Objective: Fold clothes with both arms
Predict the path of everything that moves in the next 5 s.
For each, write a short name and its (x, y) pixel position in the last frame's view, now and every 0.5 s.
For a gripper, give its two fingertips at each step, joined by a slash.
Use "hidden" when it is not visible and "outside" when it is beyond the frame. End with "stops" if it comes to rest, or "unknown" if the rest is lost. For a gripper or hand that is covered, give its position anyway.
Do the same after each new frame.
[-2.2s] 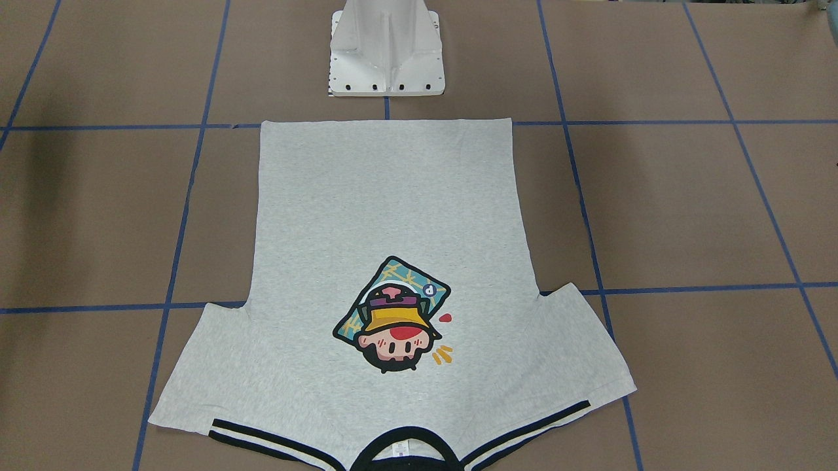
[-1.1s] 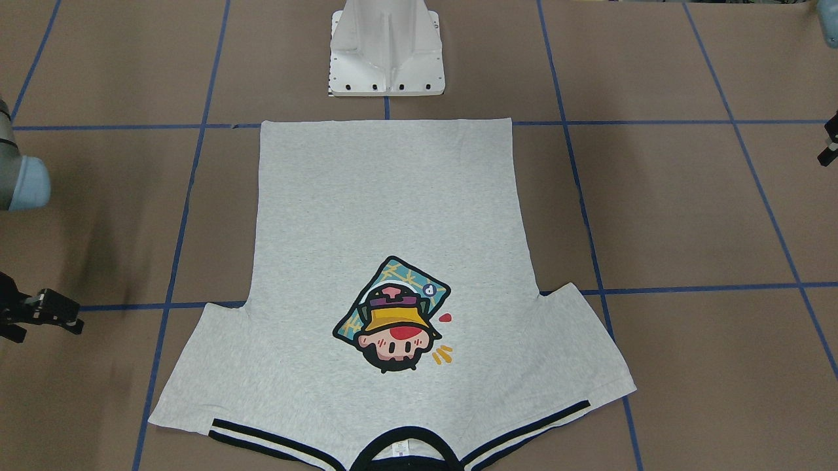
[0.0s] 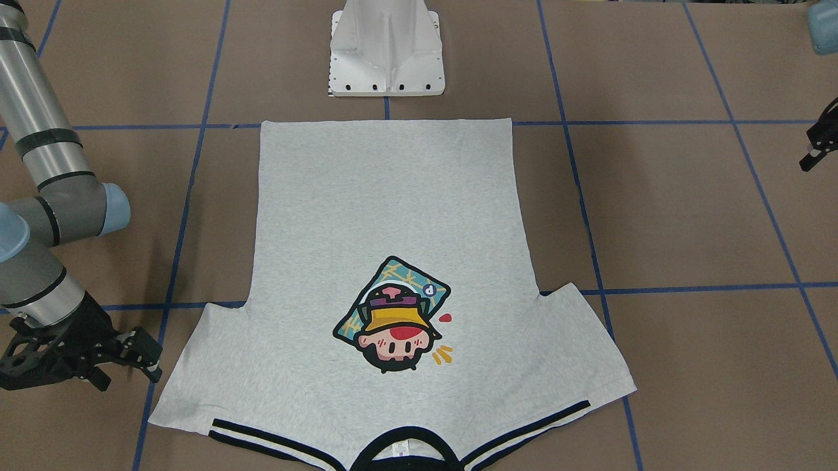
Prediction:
robot's left gripper: outside/(804, 169) outside/(804, 169) outside/(804, 168) outside/(804, 168) outside/(804, 168) outside/(803, 167) outside/(803, 167) outside/(803, 166) outside/(802, 167) outside/(801, 169) outside/(790, 181)
robot's right gripper: (158, 379)/(108, 387) (161, 404)/(113, 409) (174, 424)/(132, 423) (170, 427)/(138, 425) (156, 427)/(155, 427) (191, 414)/(191, 414) (268, 399)/(267, 399) (303, 412)/(303, 412) (302, 418)/(301, 418) (300, 428)/(299, 428) (311, 444)/(273, 435)

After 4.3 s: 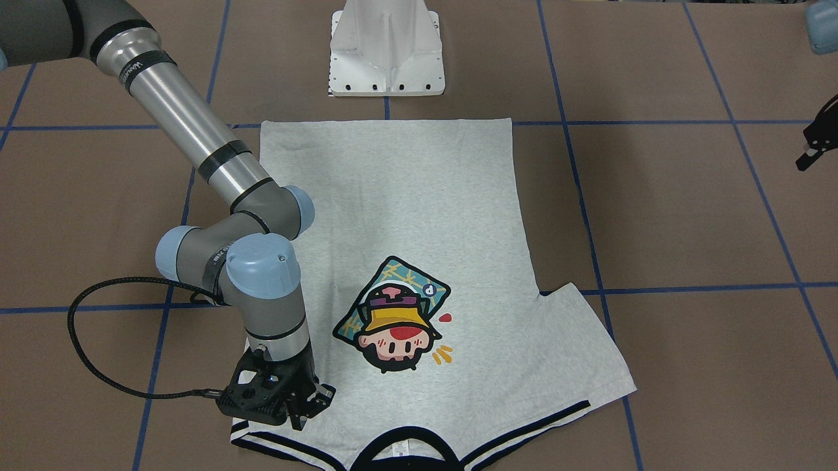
robot's left gripper: outside/(801, 169) outside/(799, 172) (793, 228)/(743, 218) (737, 263)/(689, 254) (702, 316)/(657, 313) (664, 371)/(628, 374) (636, 382)/(613, 384) (637, 385)/(619, 386) (641, 387)/(623, 388) (640, 385)/(622, 385) (632, 384)/(627, 384)
robot's right gripper: (300, 425)/(300, 425) (306, 438)/(284, 433) (305, 426)/(250, 412) (240, 368)/(188, 358) (166, 323)/(115, 320) (145, 299)/(94, 298) stops

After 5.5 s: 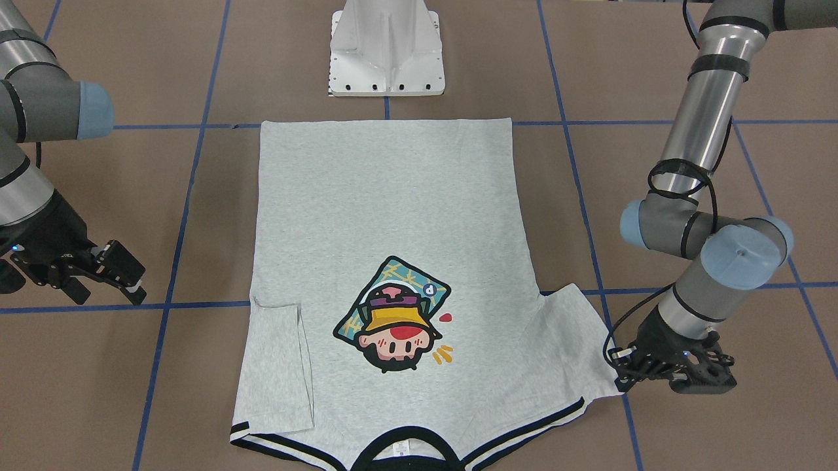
robot's left gripper: (620, 387)/(619, 387) (577, 387)/(576, 387) (525, 398)/(525, 398) (519, 402)/(506, 403) (515, 361)/(476, 356) (536, 265)/(498, 255) (552, 205)/(512, 193) stops
robot's right gripper: (141, 301)/(89, 301) (141, 301)/(89, 301) (140, 302)/(88, 301) (139, 304)/(86, 303) (149, 296)/(100, 292) (200, 222)/(158, 214) (261, 145)/(226, 131) (283, 121)/(256, 105) (280, 124)/(256, 109) (280, 128)/(257, 113) (277, 130)/(259, 118)

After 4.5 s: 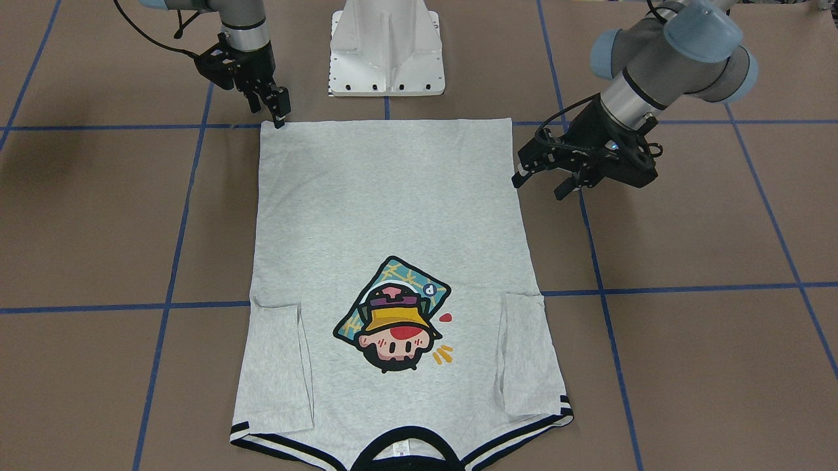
robot's left gripper: (554, 198)/(515, 187) (554, 199)/(515, 188) (554, 200)/(516, 189) (537, 187)/(500, 179) (508, 154)/(474, 154) (523, 127)/(492, 134) (519, 119)/(493, 128) (520, 118)/(499, 125) (511, 120)/(505, 122) (505, 118)/(505, 118) (501, 106)/(501, 106)
robot's right gripper: (280, 128)/(257, 113) (277, 130)/(259, 118) (269, 128)/(266, 126) (272, 125)/(271, 124) (270, 122)/(270, 121) (270, 121)/(270, 121) (270, 121)/(269, 121) (270, 121)/(269, 121) (270, 121)/(269, 121) (269, 122)/(269, 122) (271, 108)/(271, 107)

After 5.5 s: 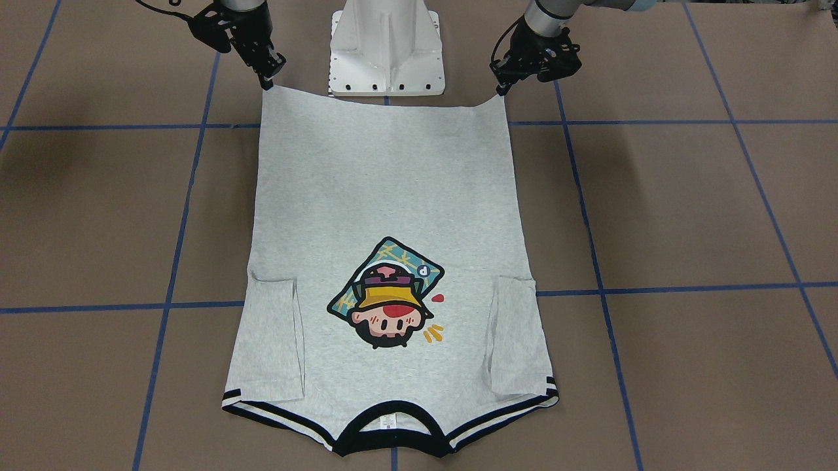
grey T-shirt with cartoon print: (388, 281) (384, 274) (383, 277) (383, 299) (384, 312) (385, 319) (385, 325) stops
robot's left gripper: (499, 93)/(499, 93) (494, 82)/(494, 82) (499, 99)/(499, 99) (502, 179)/(502, 179) (526, 254)/(526, 254) (540, 307)/(540, 307) (543, 337)/(542, 337) (545, 356)/(545, 356) (549, 360)/(549, 360) (555, 361)/(546, 363) (577, 369)/(557, 374)
robot's right gripper: (268, 88)/(267, 88) (262, 82)/(261, 82) (256, 103)/(256, 103) (243, 167)/(242, 167) (228, 246)/(228, 245) (225, 310)/(224, 310) (221, 356)/(221, 356) (216, 367)/(216, 367) (215, 372)/(214, 371) (224, 379)/(212, 370) (225, 372)/(208, 359)

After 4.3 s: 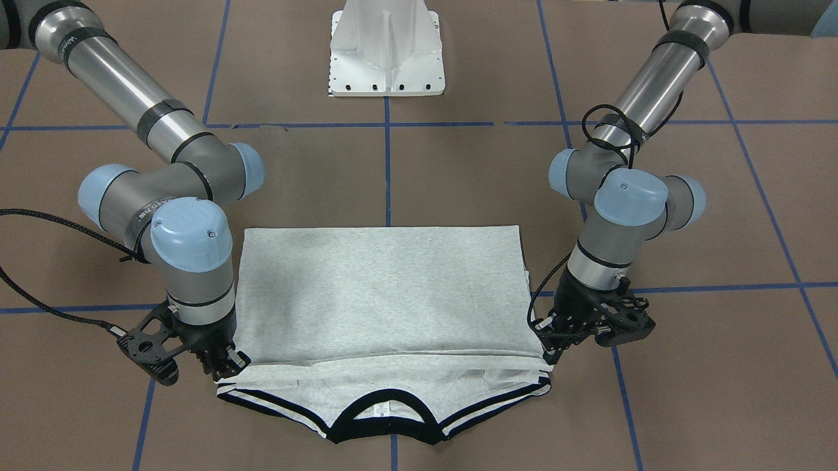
grey T-shirt with cartoon print: (384, 328) (384, 328) (384, 328) (384, 328) (384, 328) (384, 328) (384, 328) (377, 319) (359, 276) (327, 195) (327, 188)
robot's left gripper: (550, 361)/(549, 361) (571, 366)/(552, 371) (581, 372)/(561, 376) (580, 370)/(560, 374) (581, 370)/(560, 374) (582, 369)/(562, 373) (582, 369)/(562, 373) (578, 368)/(557, 372) (557, 327)/(537, 328) (526, 256)/(509, 255) (497, 212)/(481, 213)
robot's right gripper: (223, 378)/(212, 370) (225, 380)/(208, 367) (241, 327)/(222, 314) (259, 263)/(238, 249) (260, 244)/(238, 230) (261, 241)/(244, 230) (257, 235)/(253, 232) (253, 218)/(252, 218) (260, 137)/(259, 137) (281, 60)/(280, 60) (288, 64)/(268, 57)

